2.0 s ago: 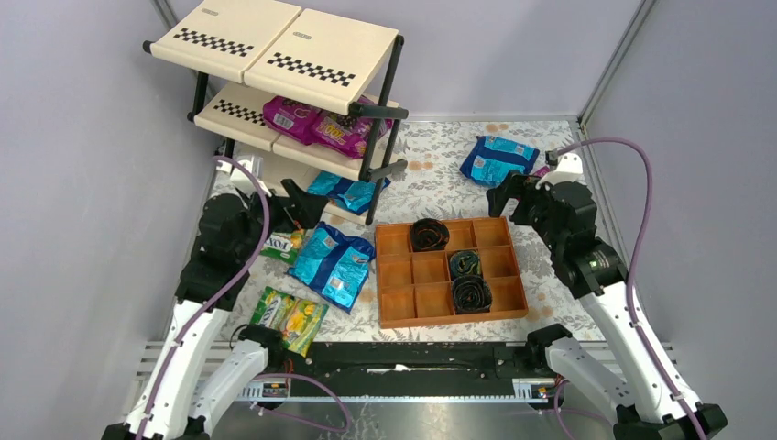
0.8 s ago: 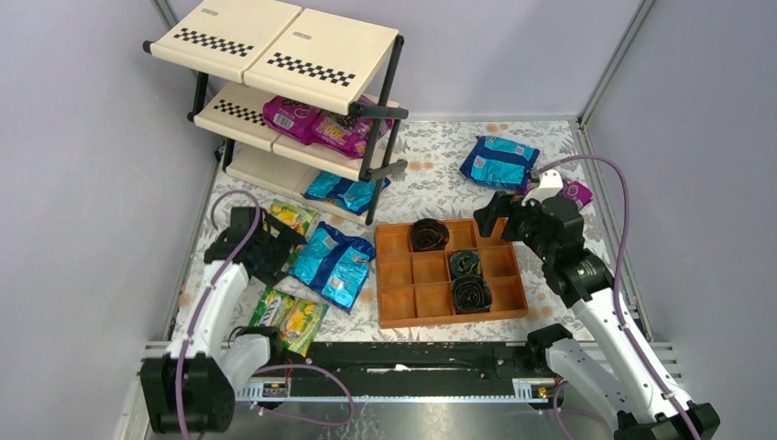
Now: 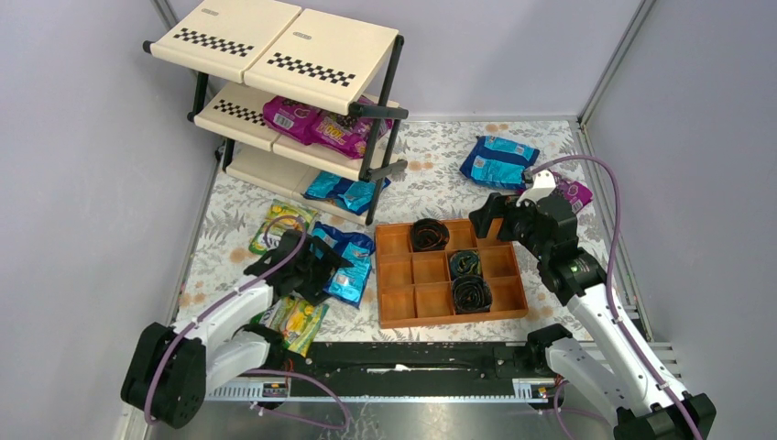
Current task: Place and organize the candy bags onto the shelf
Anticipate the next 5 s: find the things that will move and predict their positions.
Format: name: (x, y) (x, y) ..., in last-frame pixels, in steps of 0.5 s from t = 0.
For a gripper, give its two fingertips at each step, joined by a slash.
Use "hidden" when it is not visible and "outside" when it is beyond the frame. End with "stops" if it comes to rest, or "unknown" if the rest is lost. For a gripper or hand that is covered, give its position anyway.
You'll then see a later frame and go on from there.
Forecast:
blue candy bag: (338, 261) (336, 257) (335, 249) (334, 248) (315, 251) (264, 213) (255, 191) (259, 173) (274, 169) (292, 173) (295, 174)
robot's left gripper: (332, 292)/(350, 264) (328, 284)/(337, 255) (329, 274)/(333, 251) (325, 262)/(325, 261) (309, 244)/(309, 244) (254, 199)/(254, 199) (234, 178)/(234, 178) (241, 158)/(241, 158) (274, 155)/(274, 154) (288, 161)/(288, 161) (286, 163)/(286, 163)

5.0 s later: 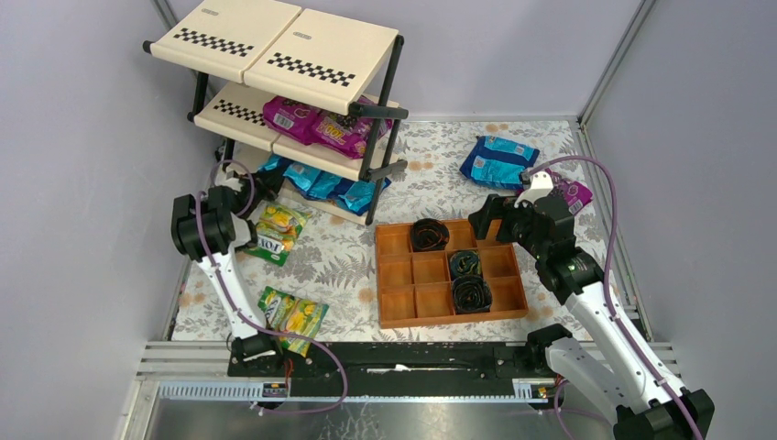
robot's left gripper: (287, 164)/(287, 164) (296, 177)/(296, 177) (297, 177)/(297, 177) (290, 194)/(291, 168) (288, 196)/(293, 171) (336, 212)/(356, 203) (348, 202)/(369, 212) (340, 204)/(365, 216) stops
robot's right gripper: (470, 216)/(503, 214) (470, 216)/(503, 214) (470, 216)/(503, 214) (469, 219)/(501, 218) (467, 221)/(499, 220) (454, 222)/(482, 225) (451, 219)/(480, 224) (486, 178)/(515, 195) (492, 179)/(506, 205) (501, 163)/(506, 189) (504, 174)/(507, 185)

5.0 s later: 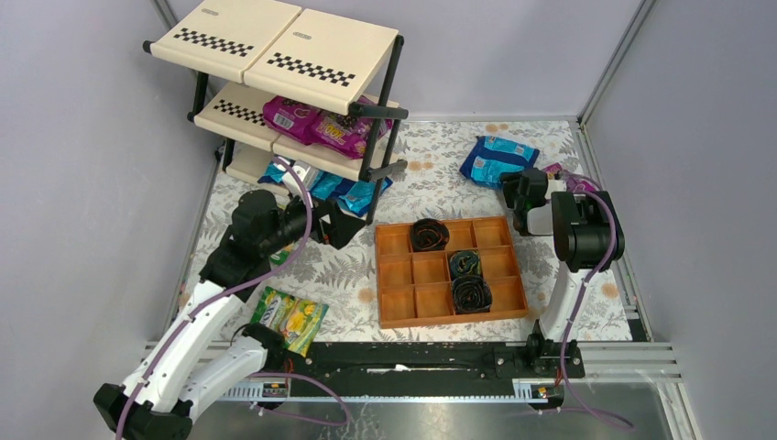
blue candy bag: (499, 162) (498, 164) (499, 169) (502, 168) (479, 176) (436, 190) (393, 204) (376, 210) (374, 219) (371, 223) (370, 226)
robot's left gripper: (338, 206)/(365, 221) (336, 205)/(364, 219) (345, 215)/(370, 226) (363, 235)/(381, 230) (377, 246)/(383, 232) (368, 246)/(376, 232) (369, 263)/(367, 233) (373, 260)/(364, 226) (374, 243)/(360, 212) (376, 241)/(363, 210) (370, 231)/(361, 216)
robot's right gripper: (504, 172)/(508, 185) (503, 174)/(506, 177) (502, 172)/(505, 174) (506, 164)/(508, 167) (511, 149)/(513, 152) (480, 147)/(481, 149) (402, 184)/(402, 186) (382, 192)/(382, 194) (383, 202)/(383, 204) stops

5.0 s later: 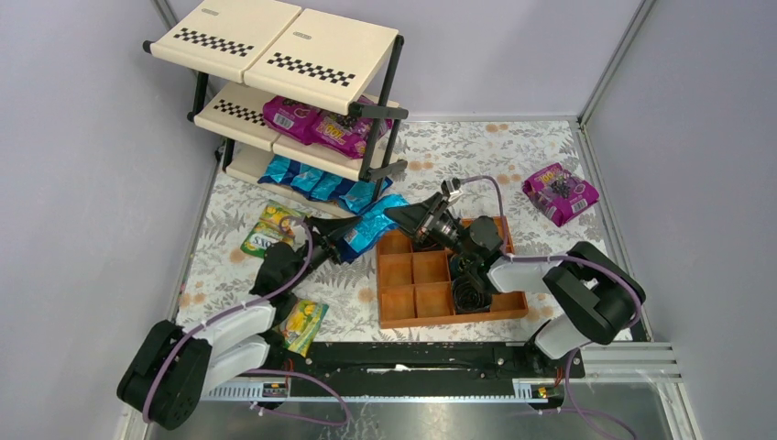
blue candy bag: (370, 226) (365, 231) (317, 222) (274, 197) (258, 175) (261, 167) (261, 164) (260, 162) stops
robot's left gripper: (369, 231)/(361, 216) (353, 222)/(352, 215) (303, 210)/(308, 205) (247, 197)/(250, 190) (235, 174)/(234, 167) (244, 163)/(243, 158) (251, 148)/(250, 144) (256, 143)/(255, 140) (259, 154)/(258, 149) (253, 168)/(253, 145) (252, 189)/(253, 161)
robot's right gripper: (384, 209)/(383, 211) (389, 221)/(388, 226) (408, 228)/(408, 235) (425, 230)/(436, 228) (438, 233)/(453, 226) (450, 233)/(463, 224) (447, 232)/(461, 224) (448, 230)/(466, 222) (444, 228)/(464, 220) (445, 228)/(465, 220) (441, 233)/(466, 226)

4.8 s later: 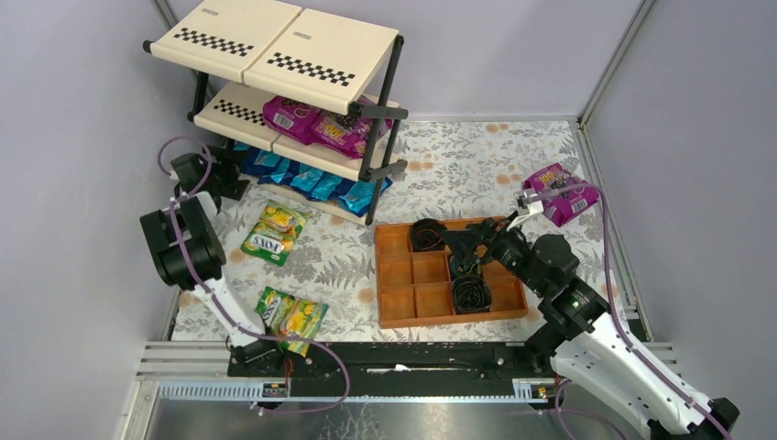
purple candy bag: (560, 193) (560, 193) (560, 193) (560, 193) (560, 193) (560, 193) (558, 192) (555, 188) (551, 184) (545, 186) (537, 185)
robot's left gripper: (247, 179)/(248, 152) (269, 218)/(271, 191) (301, 221)/(315, 201) (321, 226)/(338, 212) (335, 230)/(348, 216) (347, 241)/(360, 227) (343, 243)/(357, 228) (331, 234)/(347, 220) (326, 229)/(344, 217) (327, 228)/(344, 215) (351, 223)/(367, 220)
robot's right gripper: (442, 231)/(466, 225) (437, 237)/(463, 232) (441, 223)/(475, 219) (456, 210)/(489, 214) (540, 178)/(557, 205) (567, 190)/(583, 219) (562, 195)/(575, 223) (555, 192)/(562, 212) (552, 192)/(555, 202) (547, 192)/(548, 194) (547, 185)/(547, 186)

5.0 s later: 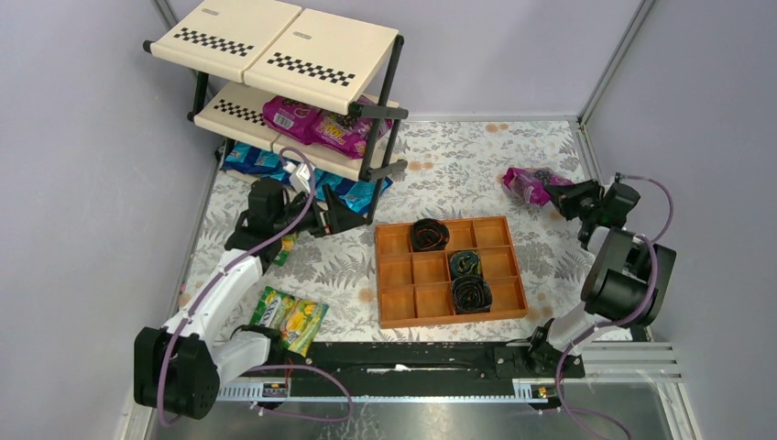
purple candy bag: (538, 186) (530, 176) (489, 191) (429, 223) (408, 226) (399, 236) (396, 238) (394, 237) (386, 226) (380, 228) (347, 216)
robot's left gripper: (349, 223)/(366, 219) (363, 223)/(377, 224) (370, 228)/(381, 231) (381, 241)/(380, 237) (384, 252)/(375, 229) (395, 259)/(382, 231) (400, 259)/(388, 231) (402, 252)/(392, 232) (384, 240)/(377, 229) (376, 236)/(378, 230) (342, 223)/(349, 221)
robot's right gripper: (546, 186)/(546, 187) (541, 173)/(541, 175) (501, 178)/(501, 179) (439, 221)/(439, 221) (416, 217)/(415, 217) (406, 227)/(406, 227) (401, 233)/(401, 233) (405, 236)/(404, 236) (402, 230)/(407, 224) (402, 230)/(413, 227) (411, 226)/(429, 220)

